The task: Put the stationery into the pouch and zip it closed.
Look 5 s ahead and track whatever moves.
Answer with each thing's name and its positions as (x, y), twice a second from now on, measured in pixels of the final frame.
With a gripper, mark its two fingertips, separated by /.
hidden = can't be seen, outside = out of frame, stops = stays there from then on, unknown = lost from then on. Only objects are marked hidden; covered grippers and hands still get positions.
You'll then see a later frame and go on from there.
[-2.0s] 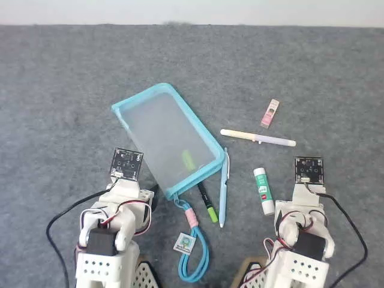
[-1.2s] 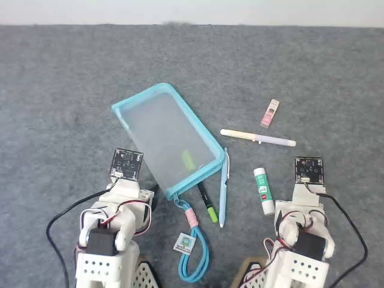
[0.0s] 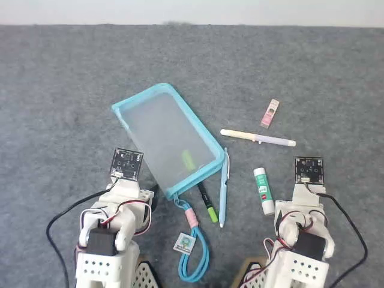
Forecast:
left gripper: (130, 188)/(158, 185) (130, 188)/(158, 185) (130, 188)/(158, 185) (130, 188)/(158, 185) (130, 188)/(158, 185) (130, 188)/(158, 185) (130, 188)/(158, 185) (130, 188)/(158, 185) (137, 188)/(165, 188) (129, 185)/(157, 183) (90, 181)/(114, 168)
right gripper: (293, 197)/(301, 197) (293, 197)/(301, 197) (293, 197)/(301, 197) (293, 197)/(301, 197) (293, 197)/(301, 197) (293, 197)/(301, 197) (293, 197)/(301, 197) (293, 197)/(301, 197) (287, 195)/(295, 194) (270, 192)/(278, 189) (244, 189)/(252, 184)

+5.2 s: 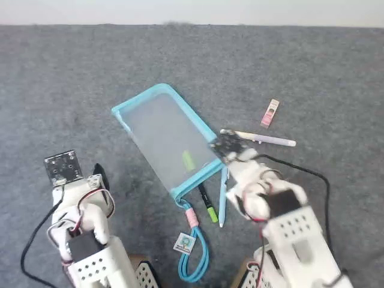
translucent pouch with blue trim: (170, 139) (170, 139) (170, 139) (170, 139) (170, 139) (170, 139) (170, 139) (169, 140) (171, 128) (170, 121) (168, 117)
left gripper: (75, 179)/(97, 163) (71, 179)/(93, 162) (71, 179)/(93, 162) (71, 179)/(93, 162) (71, 179)/(93, 162) (71, 179)/(93, 162) (71, 179)/(93, 162) (71, 179)/(93, 162) (73, 179)/(93, 163) (99, 156)/(131, 152) (125, 137)/(169, 142)
right gripper: (231, 187)/(239, 181) (188, 211)/(201, 201) (186, 217)/(199, 206) (184, 221)/(197, 211) (186, 220)/(196, 213) (187, 220)/(195, 214) (188, 217)/(194, 213) (186, 210)/(192, 205) (189, 169)/(195, 165) (188, 156)/(194, 151) (184, 153)/(190, 147)

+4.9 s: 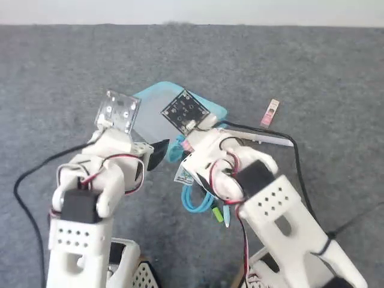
translucent pouch with blue trim: (169, 118) (168, 117) (168, 118) (168, 118) (168, 117) (169, 115) (180, 120) (182, 122) stops
left gripper: (124, 134)/(169, 140) (128, 145)/(170, 151) (132, 147)/(173, 157) (132, 146)/(175, 152) (133, 147)/(175, 154) (125, 145)/(168, 149) (126, 146)/(169, 151) (128, 150)/(173, 159) (82, 152)/(126, 146) (73, 154)/(115, 144) (73, 154)/(115, 144)
right gripper: (185, 152)/(191, 147) (181, 154)/(187, 149) (183, 157)/(189, 151) (186, 159)/(192, 154) (192, 163)/(198, 158) (207, 159)/(213, 154) (218, 158)/(228, 150) (207, 158)/(223, 143) (208, 167)/(225, 152) (203, 174)/(218, 161) (204, 171)/(215, 162)

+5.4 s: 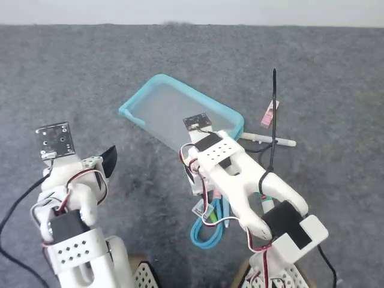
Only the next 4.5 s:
translucent pouch with blue trim: (182, 122) (184, 115) (186, 108) (182, 114) (181, 118) (181, 120) (178, 122) (170, 126) (169, 128) (169, 129)
left gripper: (73, 154)/(115, 145) (73, 154)/(112, 145) (73, 154)/(109, 145) (81, 146)/(115, 141) (102, 120)/(140, 126) (109, 106)/(149, 114) (114, 110)/(153, 118) (120, 136)/(156, 147) (123, 149)/(155, 160) (105, 153)/(134, 159)
right gripper: (205, 169)/(212, 162) (215, 151)/(222, 146) (225, 134)/(231, 131) (220, 131)/(226, 127) (216, 136)/(222, 131) (214, 136)/(220, 132) (207, 140)/(213, 135) (191, 148)/(197, 144) (187, 152)/(193, 147) (189, 154)/(195, 150)

